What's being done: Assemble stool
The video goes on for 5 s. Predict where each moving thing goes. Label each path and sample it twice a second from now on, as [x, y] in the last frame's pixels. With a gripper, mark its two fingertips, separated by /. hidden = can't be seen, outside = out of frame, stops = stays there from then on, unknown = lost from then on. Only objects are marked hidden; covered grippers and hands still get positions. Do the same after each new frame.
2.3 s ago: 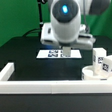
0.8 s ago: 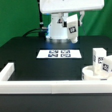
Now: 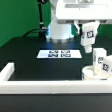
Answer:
white stool leg: [89, 36] [90, 42] [91, 46] [92, 50] [92, 54] [92, 56] [92, 56] [91, 56] [90, 57] [90, 59] [90, 59]
white stool leg: [99, 60] [99, 60] [99, 60] [99, 60] [99, 60] [100, 60] [100, 60] [101, 60] [102, 60] [103, 60] [103, 60]
white stool leg: [107, 67] [107, 67] [107, 67] [107, 67] [107, 67] [107, 67] [107, 67] [107, 67] [106, 67] [105, 68] [105, 68]
gripper: [82, 34]/[92, 34] [85, 43]/[94, 44] [86, 42]/[95, 43] [87, 46]/[96, 48] [85, 52]/[94, 53] [86, 54]/[95, 55] [86, 53]/[95, 54] [84, 53]/[93, 54] [85, 53]/[94, 54] [84, 56]/[93, 57] [84, 56]/[93, 57]

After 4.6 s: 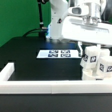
white stool leg: [90, 59] [90, 59] [90, 60] [90, 60] [91, 60] [91, 60] [92, 60] stops
white stool leg: [103, 60] [104, 61] [106, 61] [107, 62] stops
white stool leg: [105, 68] [104, 68] [101, 69] [99, 69] stops
gripper: [84, 56]/[93, 57] [84, 56]/[93, 57] [79, 56]/[96, 58] [79, 56]/[96, 58] [80, 54]/[97, 56] [83, 39]/[101, 40] [84, 38]/[102, 39] [84, 38]/[102, 39] [83, 40]/[101, 39] [84, 41]/[102, 40] [87, 44]/[99, 42]

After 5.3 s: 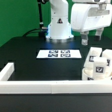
white stool leg: [92, 60] [92, 60] [92, 60] [92, 60] [92, 59] [92, 60] [92, 61] [92, 62] [90, 62] [87, 62] [87, 62]
white stool leg: [100, 69] [100, 69] [100, 69] [100, 69] [100, 69] [100, 69] [100, 70] [100, 70] [100, 70] [104, 70] [104, 70]
gripper: [87, 44]/[96, 41] [93, 47]/[93, 43] [94, 52]/[93, 48] [92, 56]/[92, 51] [91, 55]/[93, 52] [90, 55]/[96, 54] [89, 55]/[99, 56] [87, 55]/[98, 56] [87, 55]/[97, 57] [86, 56]/[93, 59] [88, 56]/[91, 59]

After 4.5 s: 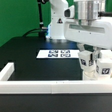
white stool leg: [106, 62] [106, 62] [105, 62] [105, 62] [105, 62] [105, 62] [105, 62] [105, 62] [105, 62] [104, 62] [100, 61]
gripper: [86, 56]/[93, 59] [88, 56]/[91, 59] [87, 55]/[92, 60] [86, 47]/[100, 49] [82, 47]/[102, 47] [81, 46]/[101, 44] [86, 47]/[98, 43] [86, 48]/[93, 43] [90, 55]/[90, 49] [85, 61]/[87, 54] [84, 59]/[87, 56]

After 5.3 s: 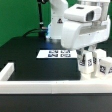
white stool leg: [86, 63] [87, 63] [89, 63] [89, 64] [90, 64] [91, 65] [91, 65] [89, 62] [89, 62] stops
white stool leg: [99, 61] [100, 61] [100, 61] [100, 61] [99, 61] [98, 61] [99, 61] [102, 59] stops
white stool leg: [105, 69] [106, 69] [106, 69] [106, 69] [107, 68] [107, 67] [107, 68] [104, 67] [104, 67] stops
round white stool seat: [96, 76] [97, 76] [97, 76] [97, 76] [98, 76] [98, 75] [98, 76] [97, 74] [97, 73] stops
gripper: [82, 59]/[88, 57] [82, 58]/[93, 58] [85, 58]/[95, 59] [85, 58]/[95, 60] [89, 59]/[93, 61] [91, 59]/[92, 61] [95, 60]/[90, 62] [97, 59]/[88, 63] [98, 45]/[100, 48] [95, 45]/[105, 46] [84, 48]/[103, 46]

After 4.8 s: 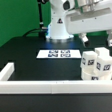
white stool leg: [89, 62] [89, 62] [89, 62] [89, 62] [89, 62] [88, 62] [90, 62] [95, 62] [98, 62] [99, 62] [100, 62]
white stool leg: [102, 59] [102, 59] [102, 59] [102, 59] [102, 59] [103, 59] [107, 63] [108, 67] [109, 68] [107, 69] [107, 69]
white stool leg: [103, 67] [103, 67] [103, 67] [103, 67] [103, 67] [102, 68] [96, 69] [89, 68] [87, 66] [86, 65] [86, 65]
round white stool seat: [97, 73] [97, 73] [97, 73] [97, 73] [97, 73] [97, 73] [98, 75] stops
gripper: [89, 47]/[107, 46] [81, 48]/[102, 46] [82, 53]/[102, 50] [79, 58]/[99, 55] [79, 59]/[99, 57] [83, 58]/[93, 58] [87, 57]/[97, 58] [88, 57]/[94, 59] [95, 55]/[96, 58] [98, 55]/[97, 58] [100, 49]/[102, 54]

